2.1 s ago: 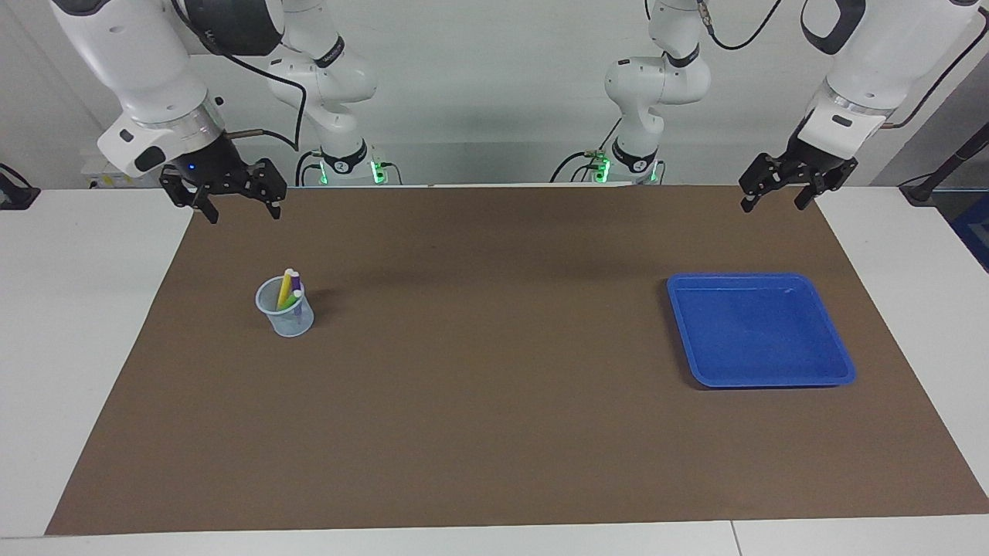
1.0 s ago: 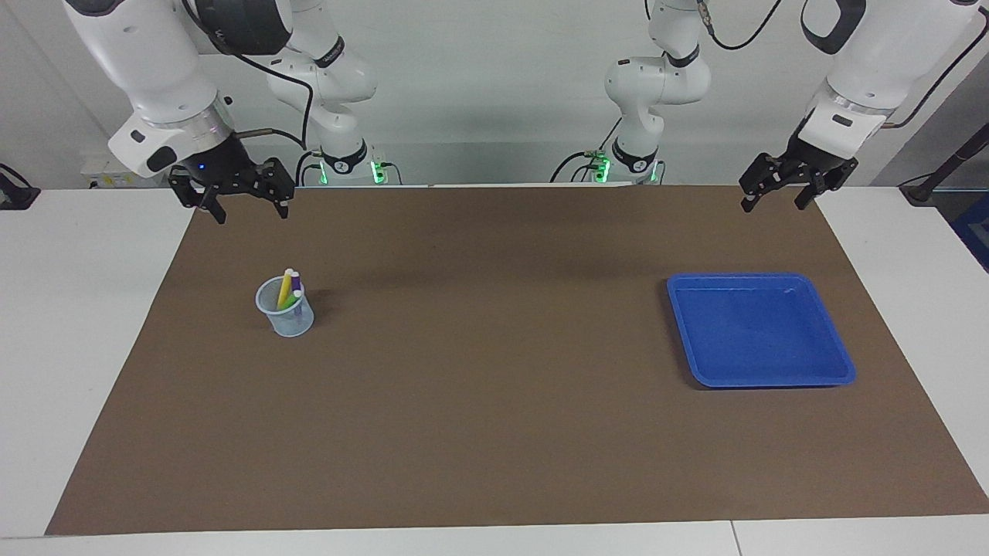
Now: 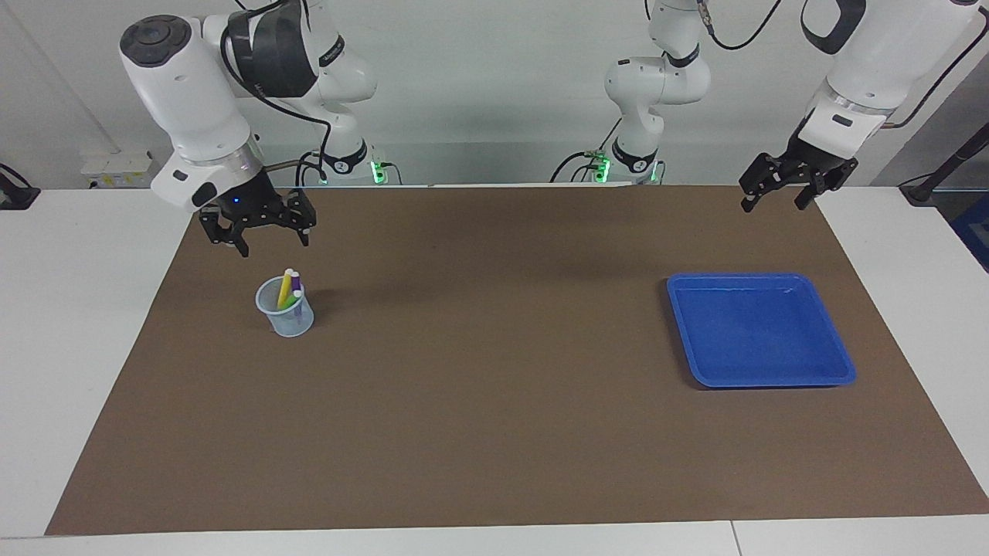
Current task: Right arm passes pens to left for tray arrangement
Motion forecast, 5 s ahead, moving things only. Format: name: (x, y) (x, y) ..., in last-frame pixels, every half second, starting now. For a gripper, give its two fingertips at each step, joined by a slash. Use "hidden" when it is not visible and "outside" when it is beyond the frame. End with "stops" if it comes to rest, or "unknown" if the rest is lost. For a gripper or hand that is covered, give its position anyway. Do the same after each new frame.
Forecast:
green pen: (289, 307) (289, 307) (289, 307) (289, 307) (289, 307) (289, 307) (289, 307) (291, 304) (291, 298) (294, 287) (342, 267)
robot's left gripper: (749, 208)/(799, 205) (751, 209)/(800, 206) (745, 216)/(794, 214) (729, 221)/(774, 218) (704, 229)/(743, 224) (681, 227)/(714, 220) (666, 224)/(693, 218) (633, 233)/(653, 227) (602, 245)/(613, 239) (580, 254)/(580, 247) (570, 258)/(565, 251)
robot's right gripper: (249, 253)/(305, 244) (264, 279)/(316, 269) (278, 299)/(323, 289) (287, 307)/(317, 300) (285, 306)/(315, 299) (287, 304)/(311, 299) (290, 302)/(309, 298) (289, 298)/(300, 296) (282, 287)/(291, 284) (270, 270)/(280, 268) (321, 251)/(331, 247)

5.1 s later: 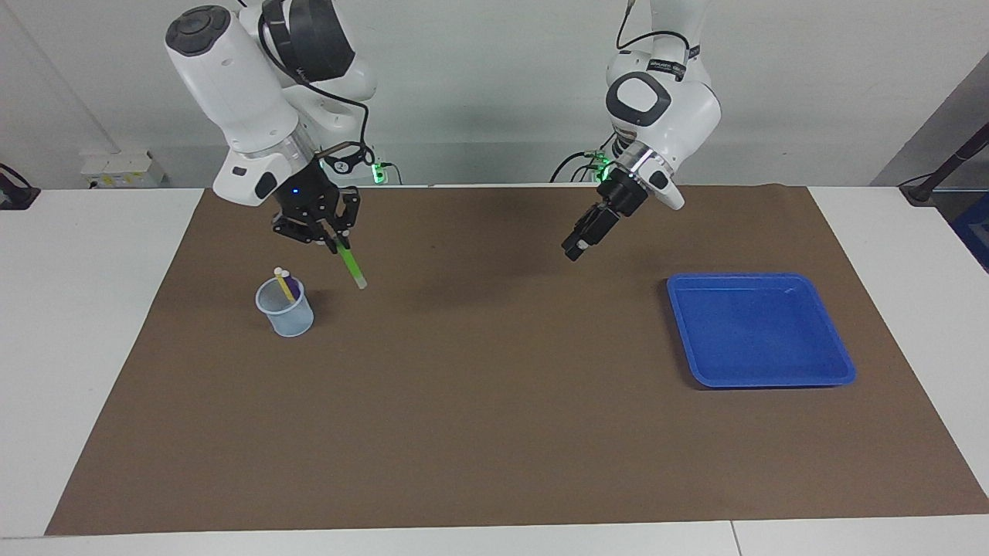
green pen: (351, 264) (457, 266) (524, 260) (561, 254) (566, 252) (566, 252) (566, 250) (566, 247) (569, 249) (576, 247) (619, 246)
robot's left gripper: (571, 258)/(566, 251) (573, 259)/(564, 250) (571, 257)/(555, 245) (561, 260)/(544, 247) (558, 260)/(542, 249) (557, 259)/(545, 251) (555, 257)/(551, 254) (557, 255)/(553, 252) (559, 255)/(555, 253) (566, 256)/(565, 253) (606, 241)/(610, 239)
robot's right gripper: (337, 250)/(346, 247) (444, 246)/(453, 243) (513, 246)/(521, 243) (542, 230)/(551, 226) (541, 231)/(550, 227) (541, 231)/(549, 228) (541, 232)/(549, 228) (544, 231)/(544, 231) (532, 235)/(555, 224) (500, 241)/(545, 221) (397, 263)/(447, 245)

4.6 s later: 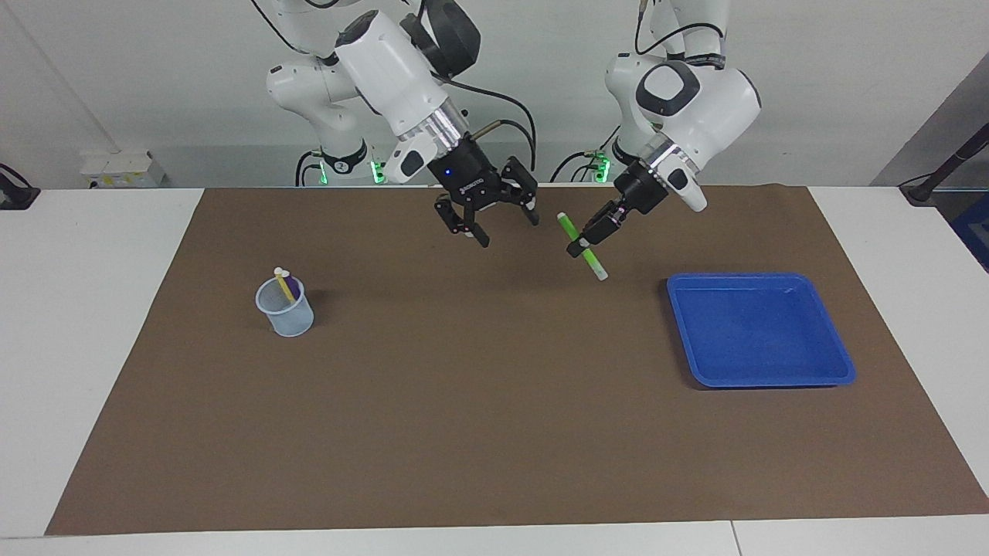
green pen: (583, 247) (624, 246) (666, 245) (719, 258) (722, 285) (720, 304) (721, 320) stops
yellow pen: (289, 295) (289, 295) (289, 295) (289, 295) (289, 295) (289, 295) (289, 294) (290, 291) (286, 282) (299, 263) (374, 253)
robot's left gripper: (571, 255)/(571, 253) (609, 240)/(614, 239) (655, 244)/(663, 243) (709, 254)/(717, 254) (712, 280)/(720, 280) (711, 302)/(719, 302) (712, 321)/(719, 321) (712, 323)/(720, 323) (704, 326)/(730, 326) (701, 328)/(730, 327) (712, 314)/(754, 313)
robot's right gripper: (492, 244)/(538, 223) (378, 266)/(428, 249) (280, 287)/(331, 268) (254, 282)/(296, 269) (263, 279)/(301, 272) (272, 278)/(300, 273) (281, 277)/(291, 276) (281, 277)/(290, 276) (275, 273)/(284, 272) (279, 249)/(289, 247) (354, 232)/(363, 228)

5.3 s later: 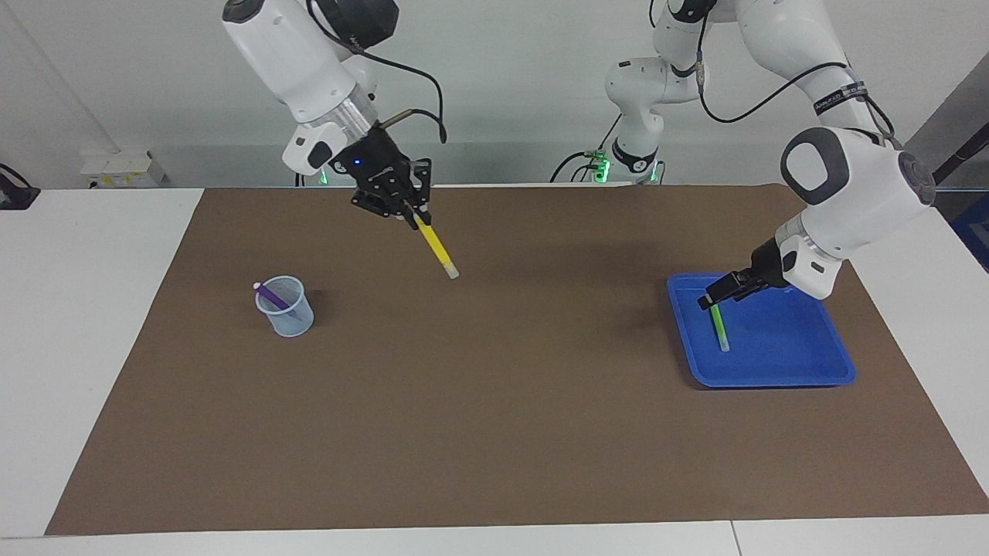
yellow pen: (436, 247) (514, 240) (558, 237) (573, 239) stops
robot's left gripper: (704, 306)/(735, 299) (686, 306)/(688, 285) (677, 305)/(661, 274) (619, 291)/(611, 259) (603, 292)/(592, 257) (596, 292)/(585, 257) (603, 280)/(594, 245) (595, 278)/(585, 240) (577, 273)/(570, 239) (566, 257)/(565, 234) (567, 246)/(567, 238)
robot's right gripper: (417, 226)/(425, 223) (499, 220)/(507, 217) (549, 218)/(557, 215) stops

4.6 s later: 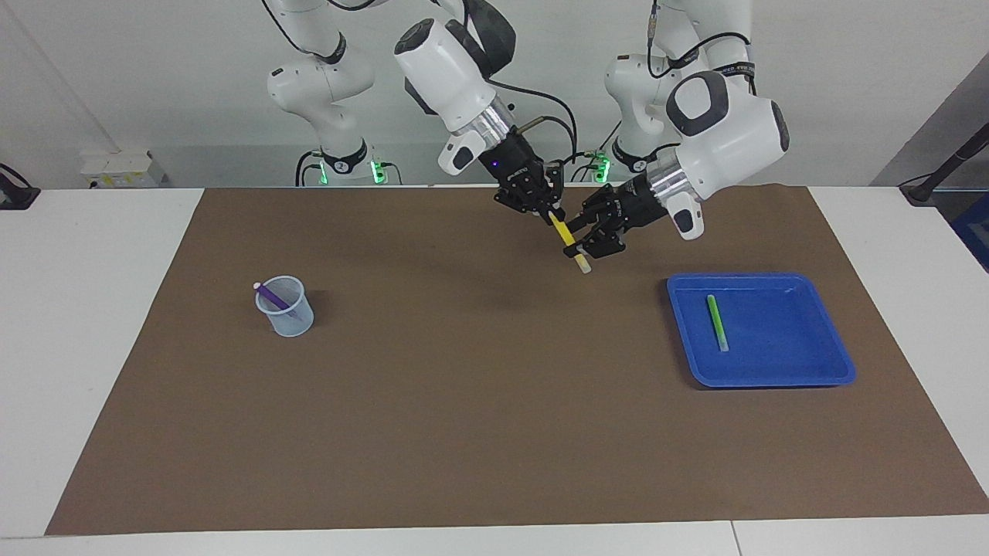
yellow pen: (569, 242) (568, 240) (567, 238) (570, 236) (596, 237) (652, 243) (724, 252) (764, 282) (768, 304) (759, 314) (751, 318)
robot's left gripper: (568, 254)/(567, 232) (567, 245)/(567, 238) (568, 244)/(568, 237) (569, 242)/(570, 236) (592, 240)/(594, 235) (644, 247)/(650, 244) (722, 253)/(730, 253) (762, 279)/(771, 279) (765, 302)/(774, 302) (751, 314)/(759, 314) (747, 319)/(755, 319)
robot's right gripper: (555, 222)/(563, 220) (551, 224)/(559, 221) (552, 223)/(560, 220) (545, 224)/(566, 217) (475, 237)/(521, 222) (348, 276)/(398, 259) (254, 293)/(302, 275) (254, 291)/(290, 279) (252, 290)/(281, 281) (255, 291)/(279, 284) (257, 290)/(267, 287)

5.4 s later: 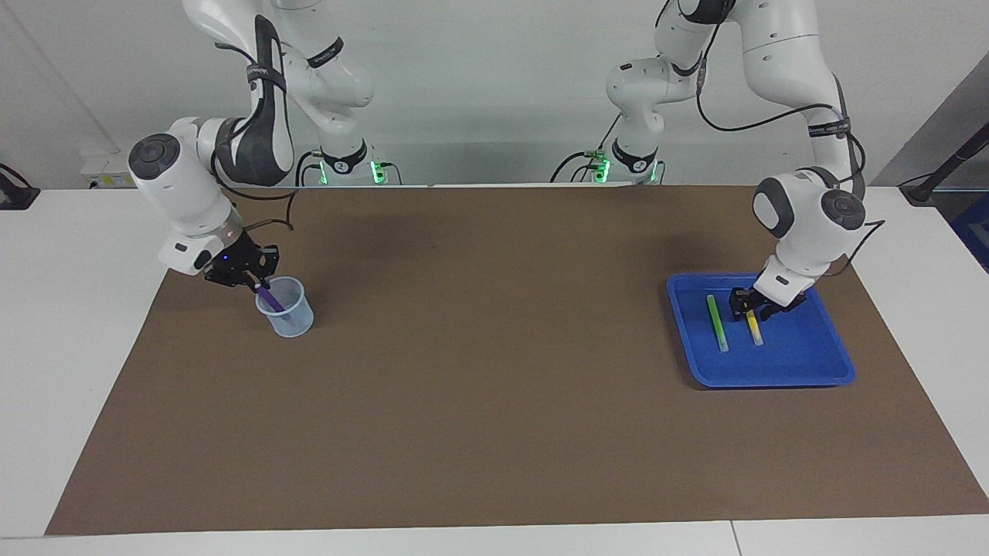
purple pen: (275, 304) (275, 303) (307, 273) (414, 252) (515, 239) (560, 231) (591, 224) stops
robot's left gripper: (738, 319)/(762, 319) (745, 314)/(778, 312) (743, 299)/(775, 293) (714, 289)/(731, 271) (689, 281)/(686, 252) (671, 266)/(656, 234) (627, 251)/(614, 219) (611, 247)/(597, 215) (599, 245)/(590, 224) (594, 239)/(591, 233) (594, 239)/(591, 232)
robot's right gripper: (258, 290)/(268, 287) (256, 290)/(265, 287) (293, 266)/(303, 262) (407, 239)/(417, 235) (508, 222)/(517, 218) (560, 218)/(568, 215) (576, 207)/(584, 204) (575, 207)/(584, 204) (575, 208)/(583, 204) (578, 207)/(579, 206) (574, 209)/(576, 209)

